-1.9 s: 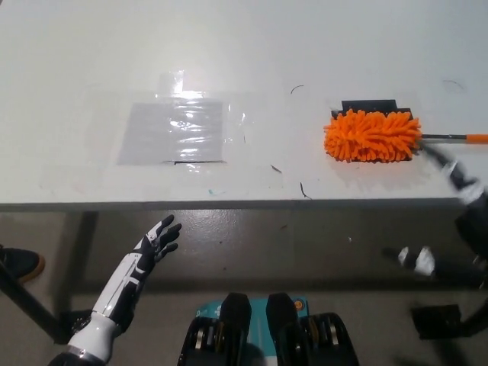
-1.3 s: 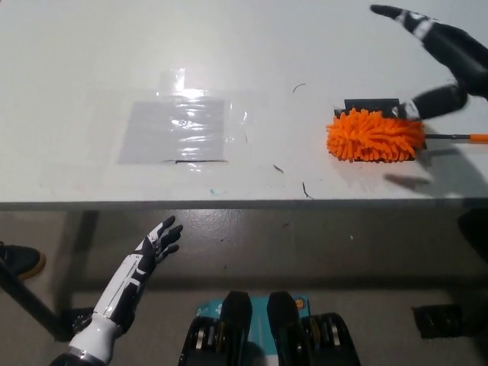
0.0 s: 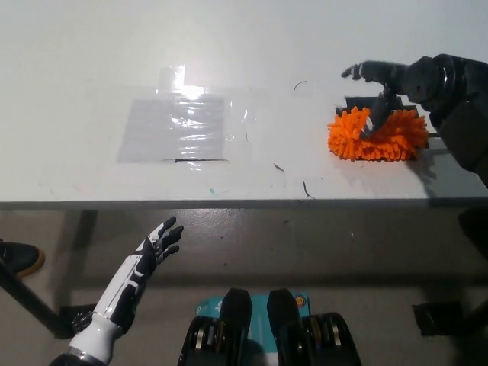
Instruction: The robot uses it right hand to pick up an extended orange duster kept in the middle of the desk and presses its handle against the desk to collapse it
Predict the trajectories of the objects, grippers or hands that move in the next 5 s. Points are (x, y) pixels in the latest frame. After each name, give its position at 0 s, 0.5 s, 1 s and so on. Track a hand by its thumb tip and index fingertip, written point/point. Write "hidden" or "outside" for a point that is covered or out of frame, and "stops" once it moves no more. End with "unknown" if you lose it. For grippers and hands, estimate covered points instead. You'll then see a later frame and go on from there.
orange duster: (396, 137) (396, 137) (396, 134) (394, 118) (392, 90) (395, 39) (399, 21) (385, 32) (378, 37) (375, 44) (379, 54)
right robot hand: (362, 136)/(342, 75) (366, 154)/(350, 95) (372, 156)/(360, 103) (372, 129)/(369, 86) (370, 96)/(376, 55) (370, 53)/(385, 12) outside outside outside (372, 0)/(412, 0) (369, 10)/(420, 8)

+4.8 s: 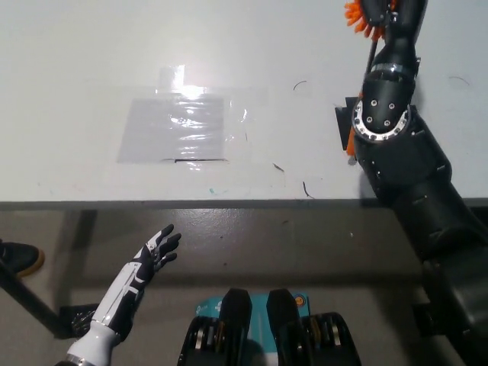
orange duster: (373, 47) (382, 65) (367, 78) (372, 64) (384, 29) (379, 26) (374, 70) (360, 93) (357, 96) stops
left robot hand: (172, 226)/(180, 236) (172, 224)/(180, 234) (173, 222)/(181, 231) (173, 224)/(181, 233) (173, 225)/(181, 234) (173, 226)/(181, 235) (174, 227)/(181, 236) (174, 227)/(181, 236) (174, 226)/(181, 235) (175, 223)/(182, 232) (176, 213)/(184, 223)
right robot hand: (366, 0)/(412, 0) (367, 28)/(421, 23) (346, 65)/(396, 49) (348, 64)/(400, 30) (349, 26)/(382, 9) (355, 37)/(357, 0) (358, 84)/(339, 27) (346, 102)/(331, 35) (325, 66)/(333, 12) (327, 154)/(352, 85) (324, 267)/(356, 170)

